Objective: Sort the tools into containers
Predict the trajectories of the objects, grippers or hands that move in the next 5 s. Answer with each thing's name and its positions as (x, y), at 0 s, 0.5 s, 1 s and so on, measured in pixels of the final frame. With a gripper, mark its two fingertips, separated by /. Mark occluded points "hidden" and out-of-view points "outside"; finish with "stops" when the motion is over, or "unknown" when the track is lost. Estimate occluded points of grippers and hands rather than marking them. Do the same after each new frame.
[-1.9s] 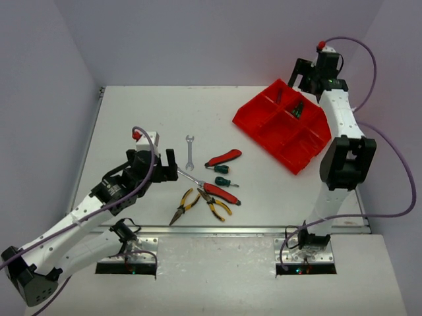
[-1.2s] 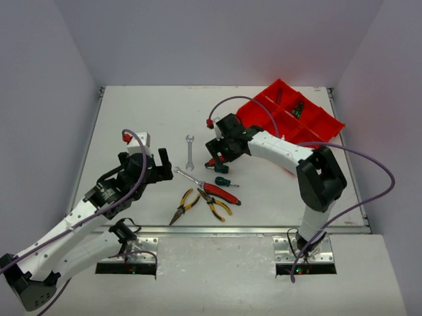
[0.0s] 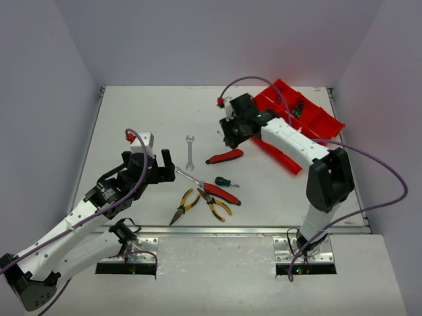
green stubby screwdriver: (228, 138) (321, 111) (321, 120) (323, 125) (326, 128) (326, 128) (326, 128) (326, 128) (326, 128) (327, 128) hidden
green stubby screwdriver: (225, 182) (225, 182) (225, 182) (225, 182) (225, 182) (225, 182) (225, 182) (229, 177) (259, 144) hidden hidden
robot's right gripper: (228, 143)/(234, 140) (320, 108)/(326, 111) (320, 116)/(325, 119) (315, 119)/(329, 127) (252, 117)/(269, 114) (218, 176)/(227, 166) (219, 183)/(223, 179) (220, 183)/(224, 178) (261, 133)/(268, 132) (326, 108)/(333, 111) (318, 114)/(332, 118)

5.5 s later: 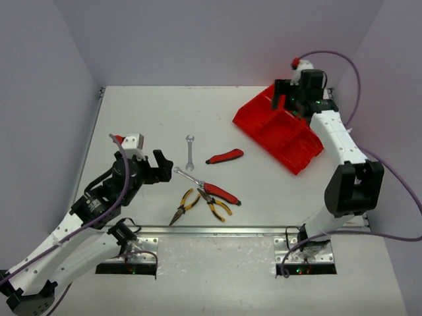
red utility knife: (225, 156) (225, 156) (225, 156) (225, 153) (233, 129) (257, 109) (258, 113) hidden (255, 116) stops
robot's right gripper: (271, 101)/(294, 101) (217, 155)/(230, 141) (218, 163)/(224, 147) (221, 160)/(222, 156) (239, 108)/(243, 108) (256, 103)/(259, 106) (252, 99)/(268, 109) (224, 142)/(244, 136) (226, 183)/(243, 171) (213, 188)/(226, 176) (212, 194)/(221, 185)

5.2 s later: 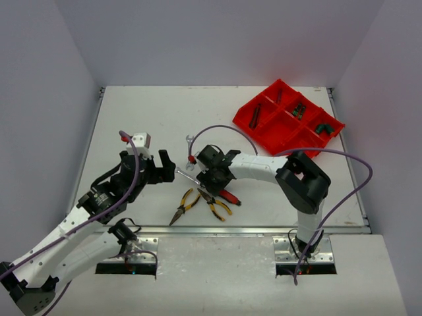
red utility knife: (222, 194) (226, 188) (240, 142) (252, 109) (258, 108) (258, 111) stops
robot's right gripper: (213, 194)/(220, 186) (215, 192)/(220, 188) (234, 138)/(240, 137) (256, 97)/(262, 100) (261, 93)/(267, 95) (254, 96)/(270, 102) (243, 116)/(261, 115) (226, 165)/(241, 159) (212, 199)/(224, 187) (218, 204)/(224, 198) (223, 210)/(225, 207)

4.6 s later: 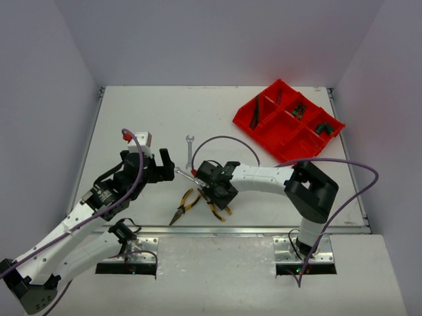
yellow-handled pliers: (215, 204) (216, 204) (225, 196) (247, 170) (269, 140) (278, 124) (276, 133) stops
robot's left gripper: (147, 163)/(172, 164) (148, 163)/(172, 164) (147, 163)/(172, 164) (147, 163)/(172, 164) (147, 162)/(171, 163) (147, 162)/(172, 163) (148, 162)/(172, 163) (146, 162)/(170, 162) (129, 161)/(154, 157) stops
robot's right gripper: (222, 208)/(227, 203) (223, 209)/(224, 208) (236, 200)/(236, 199) (252, 178)/(252, 178) (276, 139)/(276, 139) (282, 133)/(282, 133) (272, 128)/(287, 133) (234, 127)/(254, 125) (197, 195)/(204, 176) (186, 198)/(187, 185) (185, 200)/(184, 191)

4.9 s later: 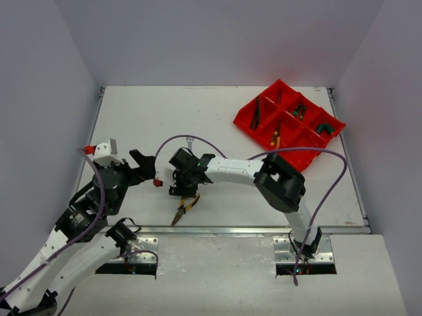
yellow-handled pliers: (184, 207) (178, 207) (180, 206) (184, 206) (180, 204) (188, 203) (223, 155) (266, 129) (274, 120) (275, 125) (274, 129)
robot's right gripper: (184, 197)/(183, 188) (187, 200)/(187, 195) (198, 199)/(198, 199) (193, 203)/(196, 194) (190, 201)/(191, 200) (197, 205)/(197, 205) (218, 170)/(218, 170) (280, 134)/(280, 134) (280, 126)/(280, 126) (280, 130)/(281, 131) (274, 124)/(291, 129)

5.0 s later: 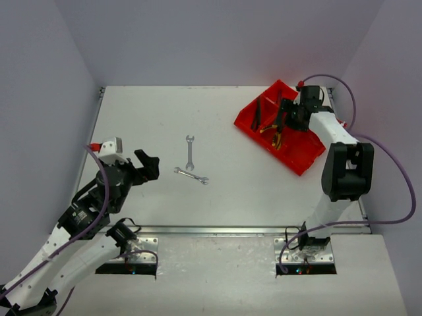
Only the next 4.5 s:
silver wrench: (190, 153) (190, 153) (190, 153) (191, 153) (197, 154) (205, 156) (209, 157) stops
robot's right gripper: (274, 123)/(290, 128) (223, 135)/(242, 132) (184, 139)/(205, 135) (187, 150)/(197, 148) (197, 154)/(201, 153) (208, 158)/(212, 156) (206, 157)/(212, 155) (206, 154)/(210, 152) (208, 153)/(208, 153) (211, 157)/(211, 157)

